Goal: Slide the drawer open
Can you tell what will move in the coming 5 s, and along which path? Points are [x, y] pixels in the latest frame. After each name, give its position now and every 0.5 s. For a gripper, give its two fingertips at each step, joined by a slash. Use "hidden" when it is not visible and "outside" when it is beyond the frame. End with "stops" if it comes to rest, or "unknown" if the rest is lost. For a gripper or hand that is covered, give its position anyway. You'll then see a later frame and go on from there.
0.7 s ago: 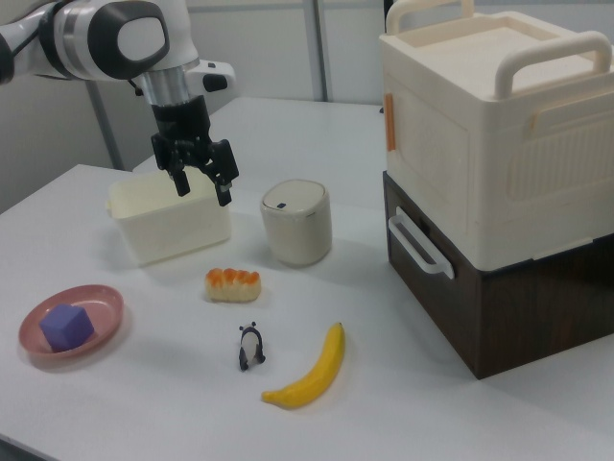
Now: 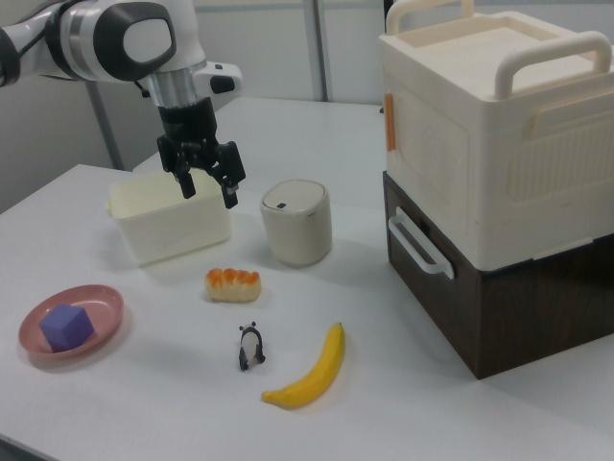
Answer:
black robot gripper: [189, 196]/[231, 206] [190, 198]/[235, 206] [191, 200]/[239, 206] [182, 207]/[237, 206] [199, 220]/[255, 210] [255, 239]/[305, 220] [311, 259]/[354, 231] [355, 270]/[390, 238] [376, 263]/[400, 241] [397, 257]/[411, 243] [405, 255]/[414, 244]

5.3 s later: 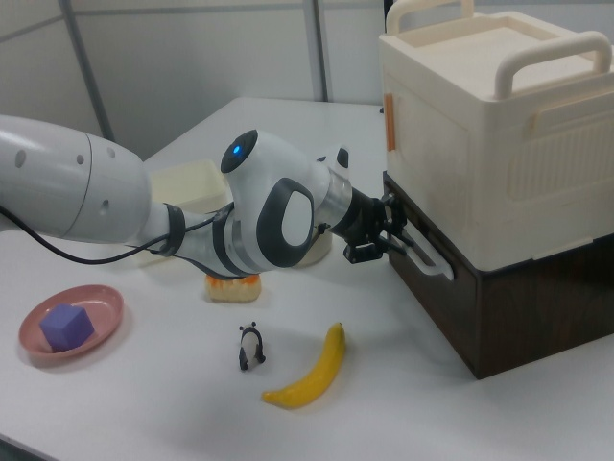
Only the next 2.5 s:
dark wooden drawer with white handle: [462, 244] [436, 253] [410, 263] stops
black robot gripper: [406, 255]/[413, 245] [379, 265]/[386, 255] [351, 275]/[358, 266] [330, 286]/[358, 255] [279, 268]/[320, 242] [208, 230]/[255, 229]

